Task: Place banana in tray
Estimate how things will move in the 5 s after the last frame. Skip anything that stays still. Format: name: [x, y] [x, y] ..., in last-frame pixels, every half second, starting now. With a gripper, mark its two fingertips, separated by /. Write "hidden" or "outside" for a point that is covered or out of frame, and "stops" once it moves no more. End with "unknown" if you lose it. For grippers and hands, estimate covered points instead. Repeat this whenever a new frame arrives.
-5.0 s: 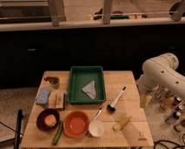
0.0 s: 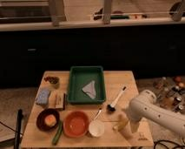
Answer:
yellow banana: [122, 124] [121, 121] [119, 118] [118, 115] [117, 112] [115, 109] [114, 107] [112, 104] [111, 101] [110, 98] [108, 95]
robot's right gripper: [134, 132]/[123, 112] [133, 131]/[123, 112] [132, 131]/[122, 112] [131, 130]/[122, 112] [129, 127]/[123, 115] [128, 121]/[126, 119] [128, 117]/[127, 115] [128, 110]/[127, 108] [124, 102]/[122, 100] [120, 97]/[119, 95] [114, 93]/[113, 92]

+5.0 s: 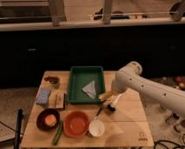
yellow banana: [108, 95] [106, 94] [105, 93] [103, 91] [101, 90] [99, 89] [97, 88] [96, 87] [94, 86] [92, 85] [90, 83]
robot's right gripper: [114, 93]/[113, 92] [110, 91]/[108, 89] [106, 89]/[105, 87] [103, 87]/[102, 85] [101, 85]/[100, 84] [99, 84]/[98, 82] [98, 83]/[97, 82] [96, 83]/[95, 81] [95, 83]/[94, 81] stops

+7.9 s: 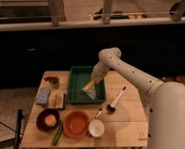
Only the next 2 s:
yellow banana: [91, 84] [96, 88] stops

